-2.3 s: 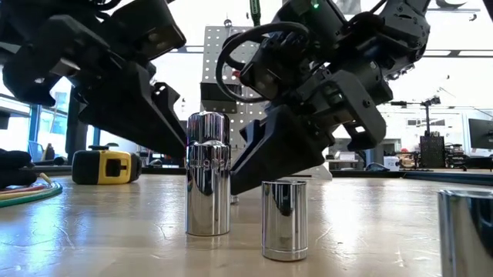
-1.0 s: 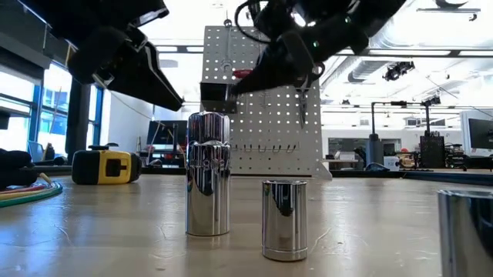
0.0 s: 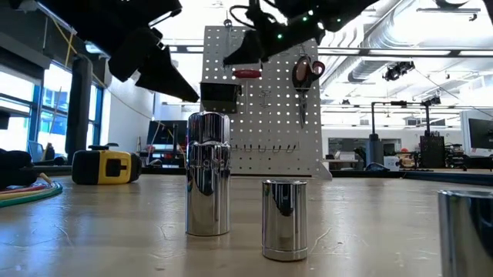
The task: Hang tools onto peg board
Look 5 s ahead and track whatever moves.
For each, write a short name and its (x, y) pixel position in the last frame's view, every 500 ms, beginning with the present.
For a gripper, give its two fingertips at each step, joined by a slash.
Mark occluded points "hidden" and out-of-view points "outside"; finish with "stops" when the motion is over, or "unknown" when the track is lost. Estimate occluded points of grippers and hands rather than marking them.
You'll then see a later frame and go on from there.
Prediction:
small chrome socket: (226, 64) (224, 74) (226, 78) hidden hidden hidden hidden hidden hidden hidden hidden
tall chrome socket: (208, 174) (208, 174) (208, 174) (208, 174) (208, 174) (208, 174) (208, 174) (212, 174) (215, 174) (218, 174) (222, 173)
robot's left gripper: (196, 95)/(197, 98) (198, 92)/(200, 95) (198, 91)/(201, 94) (200, 90)/(202, 92) (206, 85)/(206, 83) (202, 80)/(197, 72) (167, 133)/(144, 121) (189, 142)/(154, 126) (226, 136)/(200, 124) (237, 143)/(217, 135) (236, 142)/(226, 138)
robot's right gripper: (226, 62)/(227, 62) (223, 70)/(225, 70) (226, 76)/(228, 75) (227, 78)/(231, 77) (233, 61)/(236, 61) (251, 64)/(250, 65) (273, 66)/(265, 68) (297, 81)/(285, 86) (315, 117)/(300, 119) (306, 113)/(293, 115) (306, 113)/(292, 115)

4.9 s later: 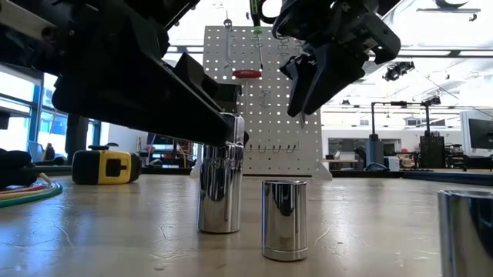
tall chrome socket: (221, 173) (225, 169) (223, 119) (220, 47) (213, 50) (216, 81) (222, 85) hidden hidden hidden hidden
robot's left gripper: (235, 141)/(224, 138) (238, 140)/(228, 138) (234, 98)/(229, 97) (222, 24)/(222, 24) (214, 41)/(216, 43) (221, 70)/(222, 72) (228, 77)/(230, 80) (223, 74)/(227, 79) (217, 71)/(221, 77) (217, 63)/(219, 66) (233, 31)/(225, 19)
robot's right gripper: (306, 113)/(292, 115) (312, 116)/(298, 118) (335, 145)/(320, 145) (353, 185)/(338, 184) (343, 182)/(328, 180) (334, 175)/(320, 175) (332, 174)/(318, 173) (333, 173)/(319, 173) (334, 173)/(319, 173) (334, 173)/(320, 173) (329, 170)/(315, 170)

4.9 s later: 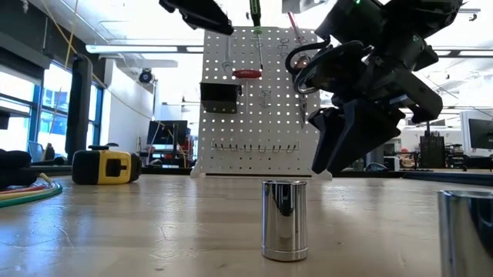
short chrome socket: (284, 220) (284, 220) (284, 220) (284, 220) (284, 220) (264, 203) (239, 116) (227, 55) (224, 65) hidden hidden
robot's left gripper: (231, 33)/(226, 24) (247, 73)/(229, 59) (245, 147)/(193, 137) (302, 194)/(260, 204) (314, 235)/(293, 254) (283, 228)/(275, 234) (237, 121)/(234, 124) (225, 44)/(225, 46) (220, 70)/(221, 71) (222, 84)/(223, 85) (222, 82)/(224, 84)
robot's right gripper: (330, 171)/(316, 171) (333, 169)/(318, 169) (342, 170)/(324, 169) (341, 168)/(323, 168) (343, 167)/(324, 167) (342, 167)/(323, 167) (342, 167)/(323, 166) (340, 168)/(321, 167) (335, 168)/(317, 166) stops

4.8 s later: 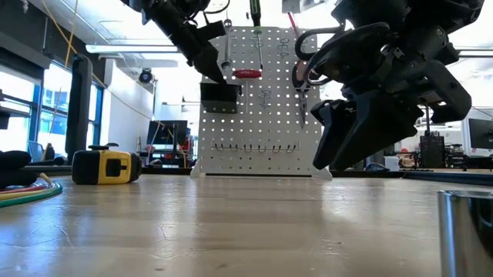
robot's left gripper: (223, 83)/(224, 84) (223, 77)/(226, 79) (219, 65)/(221, 63) (245, 62)/(237, 51) (292, 125)/(277, 114) (336, 231)/(312, 247) (396, 179)/(390, 182) (483, 256)/outside outside outside outside

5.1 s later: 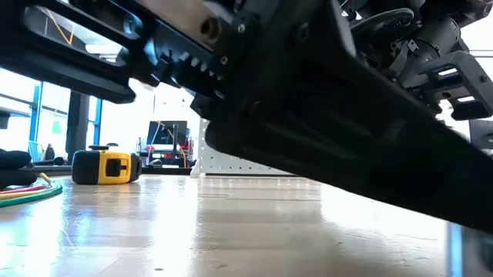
wide chrome socket: (476, 237) (327, 140) (252, 54) (222, 44) (217, 70) hidden hidden hidden hidden hidden hidden
robot's left gripper: outside (326, 147)/(322, 147) (255, 49)/(254, 50) (223, 37)/(223, 37) (219, 69)/(219, 69) (221, 87)/(222, 87) (212, 76)/(214, 76) (183, 80)/(181, 77) (171, 103)/(166, 101) (168, 127)/(164, 128) (157, 108)/(156, 105)
robot's right gripper: (346, 167)/(325, 165) (356, 176)/(334, 173) (349, 176)/(328, 171) (323, 165)/(308, 160) (319, 164)/(305, 159) (319, 164)/(305, 159) (319, 163)/(306, 159) (315, 160)/(302, 156) (303, 151)/(292, 148) (294, 148)/(285, 145) (281, 138)/(274, 136)

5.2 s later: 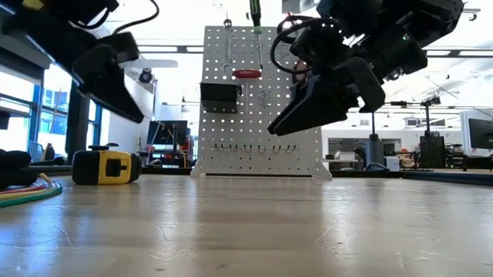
yellow and black tape measure: (106, 166) (106, 166) (106, 166) (106, 166) (137, 167) (172, 168) (172, 168) (173, 168) (173, 168) (180, 168) (191, 168)
robot's left gripper: (143, 119)/(143, 117) (119, 132)/(121, 131) (108, 130)/(110, 129) (104, 144)/(107, 143) (140, 151)/(144, 149) (177, 148)/(181, 145) (196, 110)/(199, 105) (148, 131)/(148, 131) (128, 137)/(128, 141) (143, 172)/(143, 180) (172, 169)/(175, 177)
robot's right gripper: (277, 132)/(271, 131) (269, 126)/(265, 126) (268, 125)/(264, 124) (268, 125)/(263, 125) (269, 124)/(264, 125) (269, 125)/(264, 125) (270, 126)/(264, 126) (269, 138)/(265, 137) (257, 164)/(254, 162) (254, 163)/(252, 161) (253, 161)/(251, 159)

